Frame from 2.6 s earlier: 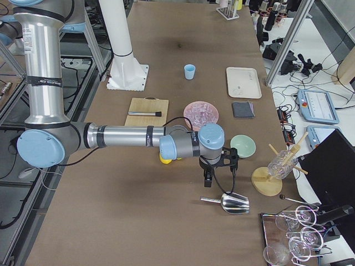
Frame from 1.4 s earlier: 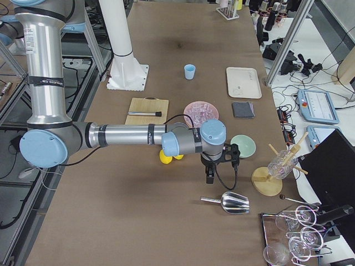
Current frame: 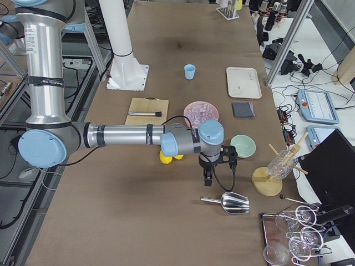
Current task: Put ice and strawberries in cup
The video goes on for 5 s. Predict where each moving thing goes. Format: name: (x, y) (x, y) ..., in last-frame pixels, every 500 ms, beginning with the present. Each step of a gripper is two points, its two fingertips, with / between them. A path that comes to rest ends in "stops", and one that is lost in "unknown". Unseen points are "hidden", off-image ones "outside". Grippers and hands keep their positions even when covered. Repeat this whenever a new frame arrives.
black robot gripper: (208, 186)/(208, 183) (208, 182)/(208, 179) (208, 179)/(208, 176) (207, 179)/(207, 177) (207, 180)/(207, 177) (207, 180)/(207, 177) (207, 176)/(207, 173) (209, 168)/(209, 165) (209, 156)/(209, 153) (208, 142)/(208, 138) (207, 127)/(206, 123)

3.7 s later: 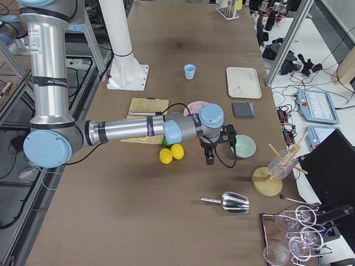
black robot gripper: (210, 165)/(210, 161) (209, 150)/(208, 147) (208, 136)/(207, 132) (206, 121)/(206, 117) (202, 125)/(202, 120) (201, 125)/(201, 121) (200, 126)/(200, 121) (200, 126)/(200, 122) (199, 126)/(199, 123) (199, 126)/(199, 124) (199, 123)/(199, 120)

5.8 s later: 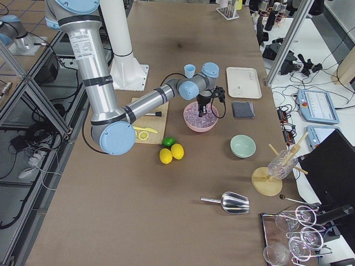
clear ice cube: (201, 116) (199, 99) (197, 83) (195, 67) (192, 67) (189, 67) hidden hidden hidden hidden hidden
black robot gripper: (201, 116)/(201, 114) (199, 100)/(199, 98) (197, 83)/(197, 81) (195, 67)/(195, 65) (192, 67)/(192, 65) (189, 67)/(189, 65) (190, 68)/(190, 65) (193, 72)/(193, 68) (198, 79)/(198, 75) (203, 86)/(203, 82) (203, 96)/(201, 91)

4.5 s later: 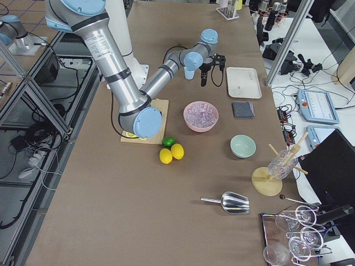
black robot gripper: (203, 86)/(203, 82) (203, 97)/(201, 92) (202, 106)/(200, 101) (198, 106)/(201, 102) (194, 106)/(202, 102) (192, 106)/(202, 103) (191, 107)/(201, 103) (191, 108)/(199, 104) (192, 108)/(198, 106) (194, 108)/(198, 106) (198, 103)/(200, 102)

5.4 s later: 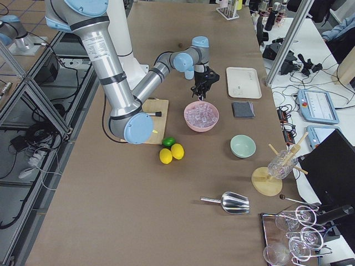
clear ice cube: (201, 100) (197, 89) (193, 78) (189, 66) hidden hidden hidden hidden hidden hidden hidden
black robot gripper: (200, 100)/(202, 99) (196, 89)/(198, 88) (192, 78)/(194, 76) (188, 66)/(190, 65) (187, 66)/(189, 64) (187, 66)/(189, 63) (191, 72)/(193, 68) (197, 79)/(199, 76) (200, 91)/(201, 88) (201, 102)/(202, 99) (201, 109)/(201, 105)

